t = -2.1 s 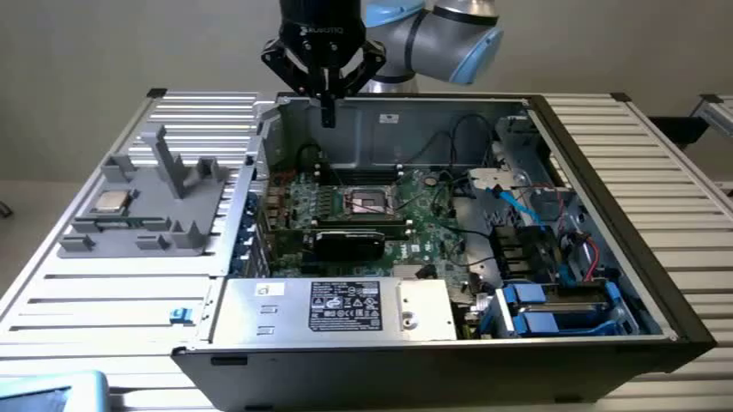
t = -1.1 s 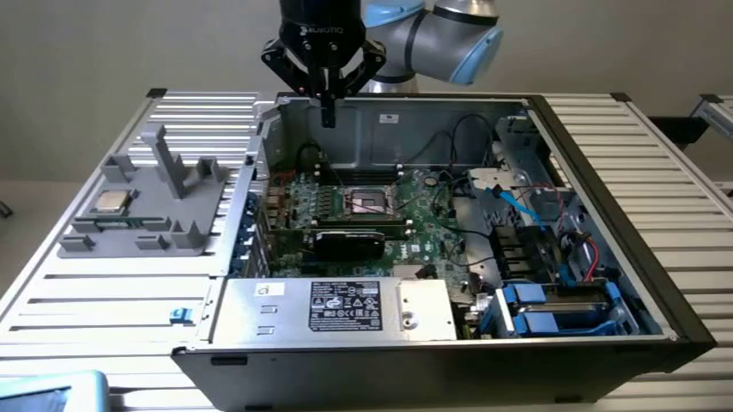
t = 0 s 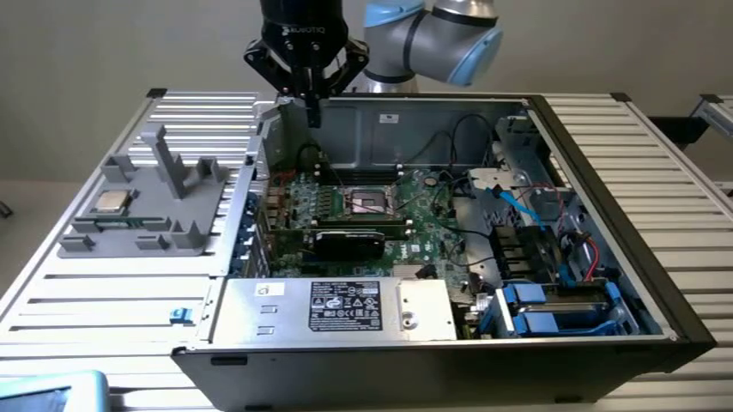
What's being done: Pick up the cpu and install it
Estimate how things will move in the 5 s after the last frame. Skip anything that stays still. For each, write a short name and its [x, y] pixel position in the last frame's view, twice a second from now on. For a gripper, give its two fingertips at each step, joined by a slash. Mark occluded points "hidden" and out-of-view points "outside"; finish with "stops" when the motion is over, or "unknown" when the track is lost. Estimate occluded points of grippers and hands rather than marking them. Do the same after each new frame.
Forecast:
gripper: [316, 124]/[315, 124] [298, 124]/[297, 124] [279, 124]/[278, 124] [260, 124]/[259, 124] [241, 124]/[240, 124] [222, 124]/[221, 124] [203, 124]/[201, 124] [183, 125]/[182, 125] [163, 125]/[162, 125] [144, 125]/[143, 125] [140, 122]/[139, 122]

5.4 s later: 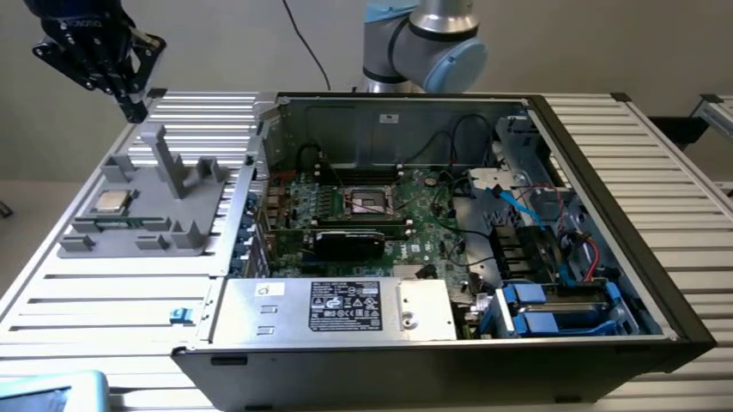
gripper: [140, 119]/[138, 119] [142, 112]/[140, 112] [135, 107]/[134, 107] [119, 106]/[118, 106] [102, 106]/[101, 106] [84, 106]/[83, 106] [66, 106]/[65, 106] [51, 104]/[49, 104] [41, 103]/[40, 103] stops

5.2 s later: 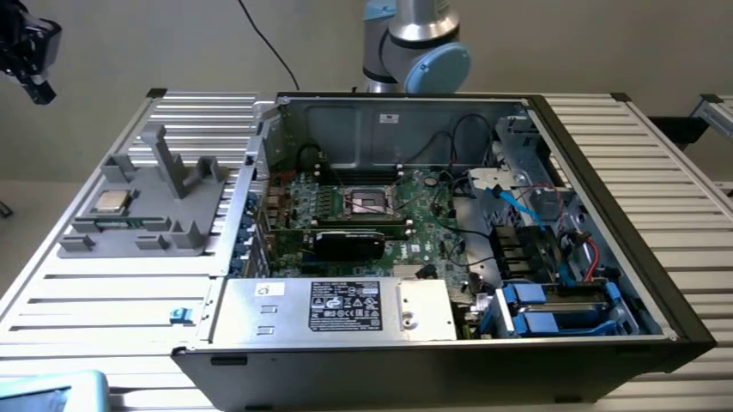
gripper: [46, 100]/[45, 100] [48, 99]/[47, 99] [48, 99]/[47, 99] [48, 99]/[47, 99] [49, 99]/[46, 99] [58, 99]/[37, 99] [65, 98]/[29, 98] [66, 102]/[25, 102] [70, 108]/[30, 108] [75, 114]/[35, 114] [79, 120]/[40, 120]

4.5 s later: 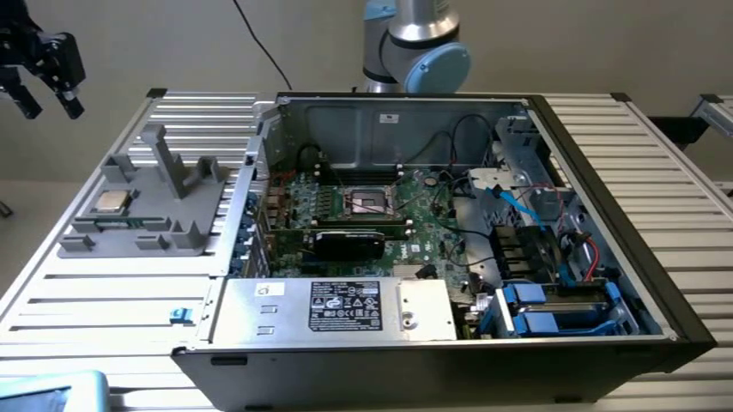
gripper: [75, 114]/[35, 114] [79, 120]/[40, 120] [82, 125]/[44, 125] [86, 131]/[48, 131] [90, 134]/[52, 134] [90, 135]/[53, 135] [88, 137]/[50, 136] [89, 141]/[52, 141] [93, 146]/[55, 146] [96, 150]/[58, 152] [99, 155]/[61, 157]

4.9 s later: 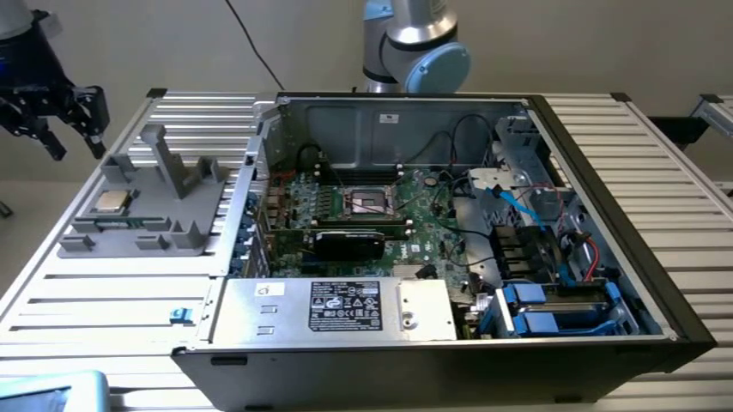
gripper: [98, 154]/[61, 156] [100, 158]/[64, 160] [101, 161]/[65, 163] [104, 166]/[68, 168] [106, 171]/[71, 172] [109, 175]/[74, 177] [112, 180]/[77, 181] [116, 184]/[80, 185] [120, 187]/[81, 189] [121, 190]/[83, 192] [123, 192]/[85, 193]

